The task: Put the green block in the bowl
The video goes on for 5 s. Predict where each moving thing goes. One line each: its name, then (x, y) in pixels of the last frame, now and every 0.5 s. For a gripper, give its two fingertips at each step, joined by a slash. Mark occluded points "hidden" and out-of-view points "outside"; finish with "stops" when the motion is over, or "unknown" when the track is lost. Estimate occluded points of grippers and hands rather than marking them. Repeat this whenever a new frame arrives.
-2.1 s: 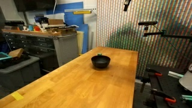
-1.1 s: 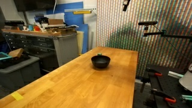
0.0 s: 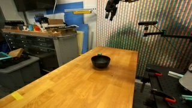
gripper: (111, 21)/(107, 19) (105, 23)/(100, 22) (102, 26)/(97, 26) (101, 31)/(96, 31) (100, 35)/(95, 36) (100, 40)/(95, 41) (102, 44)/(97, 46) (103, 47)/(98, 49) (103, 50)/(99, 52) (103, 52)/(99, 54) (102, 52)/(98, 55)

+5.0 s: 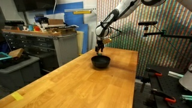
green block: (100, 55) (100, 55) (99, 52) (99, 50) (98, 46) (98, 48) (100, 52) (103, 56) (103, 58) (102, 60) (101, 62)
gripper: (102, 52)/(98, 55) (101, 53)/(98, 55) (100, 53)/(98, 54) (99, 49)/(97, 50) (98, 46)/(96, 46) (98, 47)/(96, 48) (100, 51)/(98, 52) (103, 56)/(102, 57) (103, 58)/(101, 59) (102, 59)/(100, 61) (101, 53)/(98, 57)

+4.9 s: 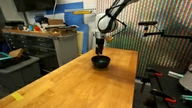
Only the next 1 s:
gripper: (101, 54)/(98, 58) (102, 45)/(99, 47) (104, 39)/(101, 40)

